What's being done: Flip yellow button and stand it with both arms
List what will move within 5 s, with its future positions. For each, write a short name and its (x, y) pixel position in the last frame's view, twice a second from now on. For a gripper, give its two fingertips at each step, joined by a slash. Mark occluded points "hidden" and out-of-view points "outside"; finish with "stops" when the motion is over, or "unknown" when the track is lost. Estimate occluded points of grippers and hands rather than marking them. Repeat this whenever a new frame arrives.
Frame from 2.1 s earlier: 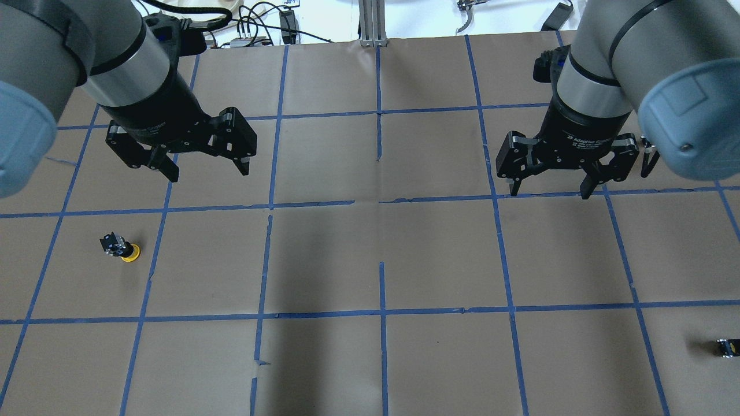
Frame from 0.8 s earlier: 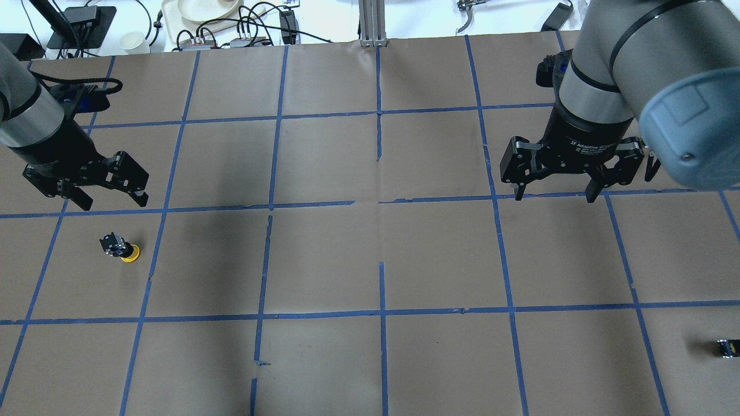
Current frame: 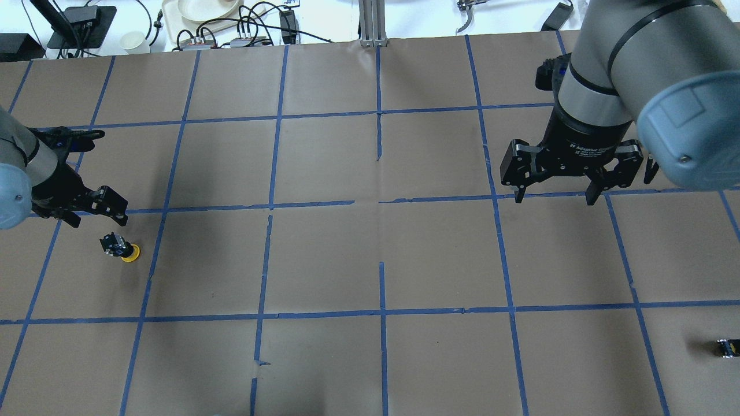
yellow push button: (120, 247) (120, 247) (122, 245) (125, 243) (134, 238) (219, 213) (308, 189) (377, 167) (415, 145) (445, 122) (449, 120)
robot's left gripper: (77, 222)/(122, 220) (90, 232)/(132, 229) (89, 244)/(129, 240) (98, 247)/(125, 244) (120, 240)/(134, 238) (198, 223)/(207, 218) (298, 207)/(301, 198) (385, 182)/(383, 170) (429, 159)/(423, 146) (446, 149)/(438, 136) (449, 147)/(441, 134)
robot's right gripper: (521, 198)/(586, 200) (521, 199)/(586, 201) (521, 199)/(586, 201) (520, 201)/(585, 203) (519, 197)/(584, 201) (519, 190)/(582, 197) (499, 152)/(554, 177) (478, 104)/(517, 152) (474, 80)/(504, 138) (476, 77)/(503, 139) (464, 83)/(492, 147)

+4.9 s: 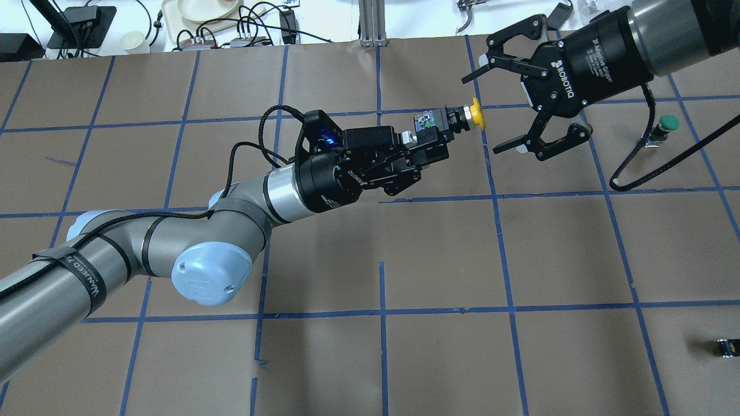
yellow push button: (449, 120) (449, 120) (449, 120) (451, 119) (504, 132) (562, 146) (625, 179) (675, 204) (696, 213) (699, 222) (693, 229)
robot's left gripper: (449, 147)/(441, 134) (449, 147)/(441, 134) (449, 148)/(442, 135) (450, 149)/(439, 131) (447, 155)/(440, 113) (406, 144)/(433, 109) (366, 136)/(408, 110) (271, 167)/(324, 156) (208, 153)/(266, 149) (189, 148)/(247, 144) (185, 148)/(243, 144)
robot's right gripper: (465, 83)/(493, 147) (462, 83)/(490, 150) (460, 98)/(479, 143) (462, 104)/(475, 134) (486, 85)/(498, 115) (564, 99)/(580, 122) (632, 173)/(654, 179) (686, 194)/(705, 188) (705, 211)/(721, 201) (701, 221)/(716, 212) (698, 224)/(712, 215)

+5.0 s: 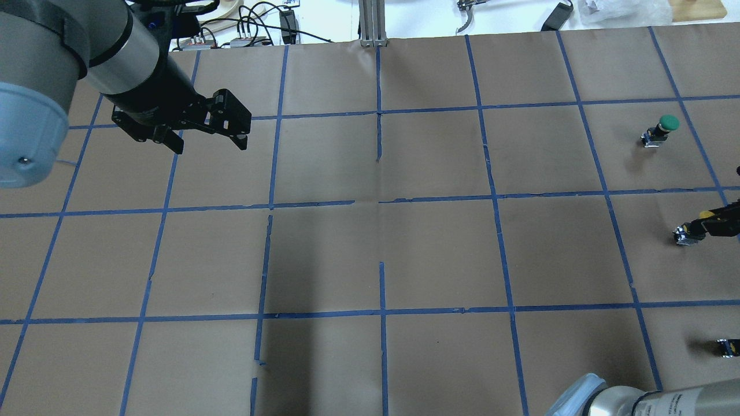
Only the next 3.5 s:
robot's right gripper: (698, 224)/(712, 215) (696, 226)/(717, 213) (705, 224)/outside (678, 196)/(722, 189) (590, 163)/(644, 164) (515, 165)/(578, 173) (525, 175)/(595, 181) (532, 182)/(601, 187)

